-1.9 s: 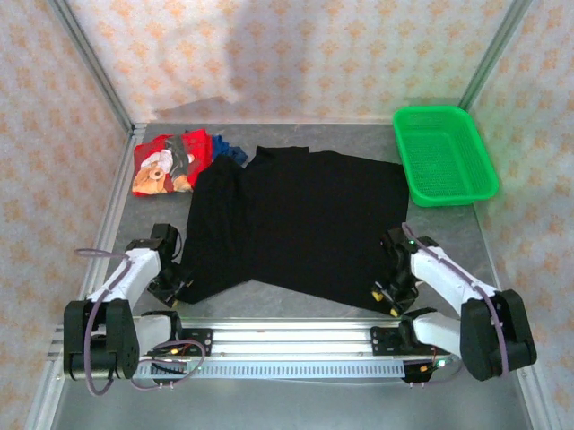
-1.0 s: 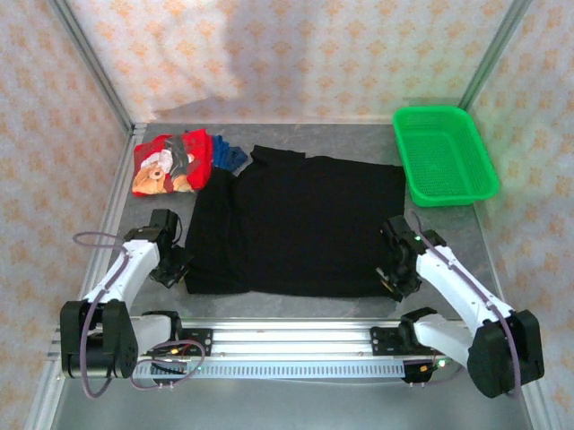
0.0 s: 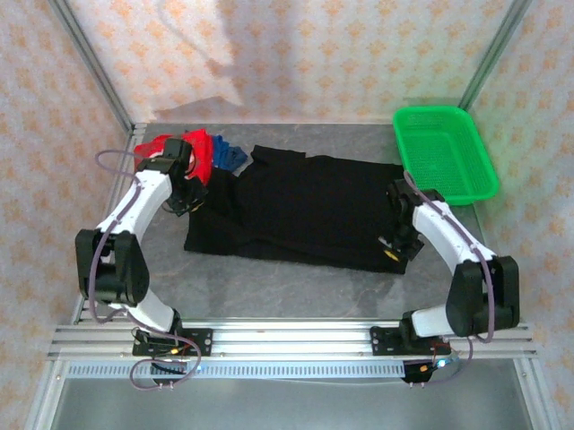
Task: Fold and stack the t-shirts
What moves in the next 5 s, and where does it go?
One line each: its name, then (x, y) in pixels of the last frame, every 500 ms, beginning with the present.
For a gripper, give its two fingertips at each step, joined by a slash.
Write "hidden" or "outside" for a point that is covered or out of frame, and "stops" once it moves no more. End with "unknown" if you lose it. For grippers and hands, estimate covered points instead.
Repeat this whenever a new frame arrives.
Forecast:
black t-shirt: (298, 211) (299, 210) (300, 207) (300, 206) (302, 206) (304, 211) (303, 223) (302, 235) stops
robot's left gripper: (197, 204)/(197, 204) (208, 186)/(208, 186) (210, 185)/(222, 180) (181, 203)/(202, 186) (197, 233)/(214, 218) (202, 222)/(202, 222) (190, 268)/(190, 268) (186, 253)/(202, 239) (212, 267)/(220, 259) (219, 268)/(226, 261) (226, 262)/(226, 262)
robot's right gripper: (394, 256)/(394, 256) (393, 247)/(393, 247) (389, 230)/(399, 236) (388, 239)/(404, 255) (379, 258)/(393, 271) (393, 256)/(393, 256) (401, 277)/(401, 278) (383, 240)/(403, 258) (362, 233)/(383, 250) stops

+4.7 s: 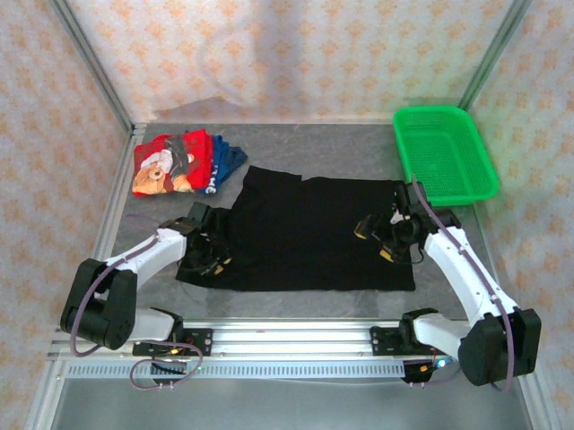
black t-shirt: (302, 235) (302, 235) (302, 235) (302, 235) (302, 235) (302, 235) (302, 235) (302, 235) (295, 246) stops
robot's left gripper: (222, 267)/(226, 262) (227, 258)/(227, 258) (238, 233)/(238, 233) (247, 220)/(260, 214) (212, 209)/(225, 202) (219, 239)/(219, 239) (198, 207)/(212, 199) (208, 261)/(213, 258) (195, 281)/(204, 274) (212, 172)/(231, 160) (233, 187)/(248, 183)
robot's right gripper: (361, 235)/(381, 251) (361, 236)/(381, 253) (360, 236)/(380, 253) (358, 237)/(379, 253) (357, 237)/(378, 254) (355, 233)/(375, 250) (355, 232)/(375, 249) (349, 242)/(368, 255) (344, 256)/(365, 266) (346, 204)/(371, 218) (358, 196)/(382, 210)

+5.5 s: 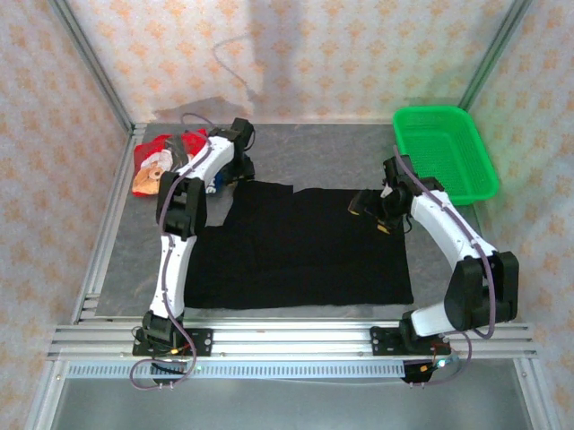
black t-shirt: (298, 249) (297, 247) (294, 241) (293, 239) (291, 237) (290, 236) stops
robot's left gripper: (234, 182)/(246, 179) (242, 179)/(242, 179) (232, 146)/(232, 146) (224, 138)/(224, 138) (219, 124)/(219, 124) (213, 131)/(213, 131) (213, 133)/(213, 133) (212, 133)/(212, 133) (207, 136)/(207, 136) (192, 142)/(192, 142) (195, 142)/(195, 142)
robot's right gripper: (355, 212)/(378, 225) (354, 213)/(377, 227) (361, 242)/(383, 255) (368, 226)/(390, 241) (382, 180)/(403, 194) (381, 175)/(397, 184) (386, 179)/(399, 186) (386, 181)/(399, 187) (383, 182)/(397, 186) (377, 172)/(392, 178) (368, 174)/(381, 180)

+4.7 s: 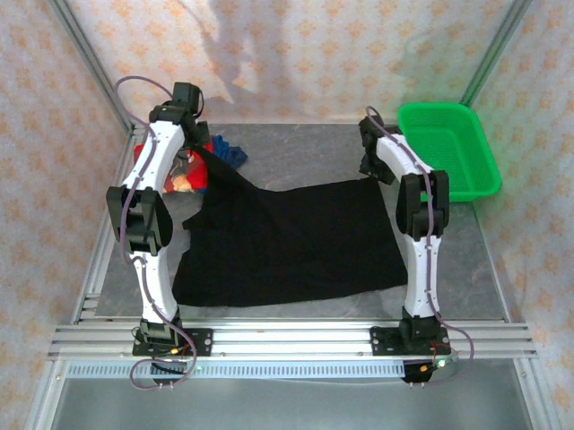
black t-shirt: (286, 236) (286, 236) (285, 234) (290, 231) (292, 231) (292, 240) (293, 248) (293, 254) stops
robot's left gripper: (194, 142)/(194, 142) (195, 142)/(195, 142) (195, 142)/(195, 142) (204, 140)/(204, 140) (205, 137)/(205, 137) (191, 152)/(191, 152) (188, 202)/(188, 202) (188, 235)/(188, 235) (179, 259)/(193, 252) (198, 228)/(218, 218) (224, 221)/(238, 221)
robot's right gripper: (372, 174)/(386, 180) (367, 175)/(379, 181) (373, 176)/(373, 176) (402, 176)/(402, 176) (404, 178)/(404, 178) (413, 183)/(413, 183) (416, 206)/(417, 206) (416, 230)/(416, 230) (413, 230)/(424, 239) (352, 215)/(375, 226) (339, 222)/(362, 233)

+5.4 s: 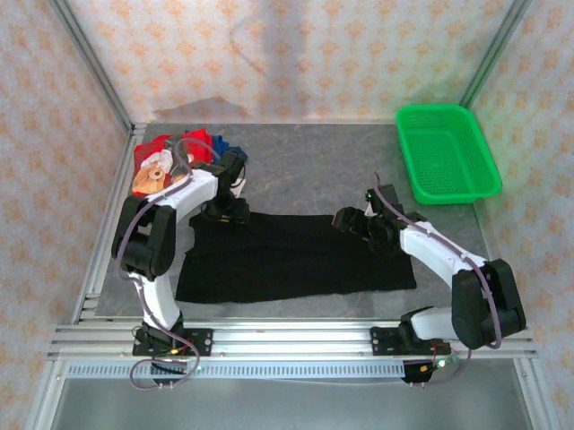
black t-shirt: (293, 254) (293, 254) (293, 254) (293, 254) (294, 254) (295, 254) (298, 238) (300, 222) (296, 218) (291, 214) (289, 212)
robot's left gripper: (229, 219)/(242, 220) (237, 223)/(241, 224) (238, 233)/(238, 233) (238, 259)/(251, 260) (214, 244)/(228, 240) (225, 247)/(235, 244) (269, 189)/(278, 189) (279, 158)/(288, 155) (284, 141)/(300, 129) (259, 112)/(284, 95) (236, 276)/(257, 268)
robot's right gripper: (338, 222)/(361, 233) (338, 223)/(361, 234) (338, 224)/(361, 235) (339, 224)/(362, 236) (351, 210)/(375, 219) (371, 230)/(380, 233) (370, 258)/(379, 262) (318, 266)/(329, 275) (288, 254)/(304, 272) (328, 264)/(347, 278) (318, 287)/(335, 295)

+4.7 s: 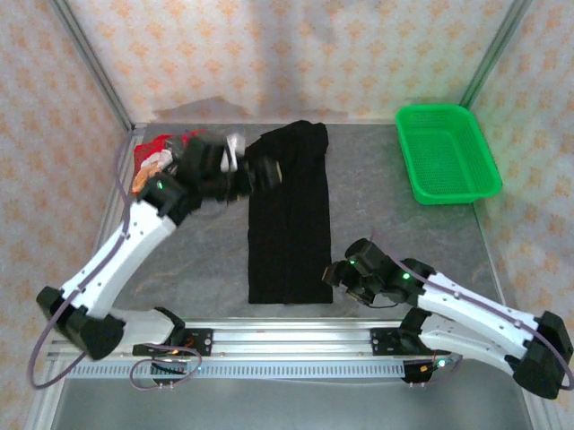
black t-shirt: (289, 212) (289, 212) (289, 212) (289, 212) (290, 211) (290, 209) (290, 203) (289, 195) stops
robot's left gripper: (254, 184)/(279, 174) (241, 286)/(261, 278) (250, 295)/(264, 289) (259, 295)/(260, 295) (269, 289)/(269, 289) (270, 303)/(270, 303) (262, 243)/(262, 243) (250, 210)/(250, 210) (258, 206)/(258, 206) (222, 177)/(248, 159) (232, 266)/(249, 252)
robot's right gripper: (328, 278)/(347, 290) (317, 290)/(334, 297) (318, 292)/(333, 298) (327, 295)/(327, 295) (328, 282)/(328, 282) (339, 292)/(339, 292) (333, 240)/(333, 240) (326, 204)/(326, 204) (325, 201)/(329, 203) (339, 188)/(354, 199) (326, 248)/(337, 258)

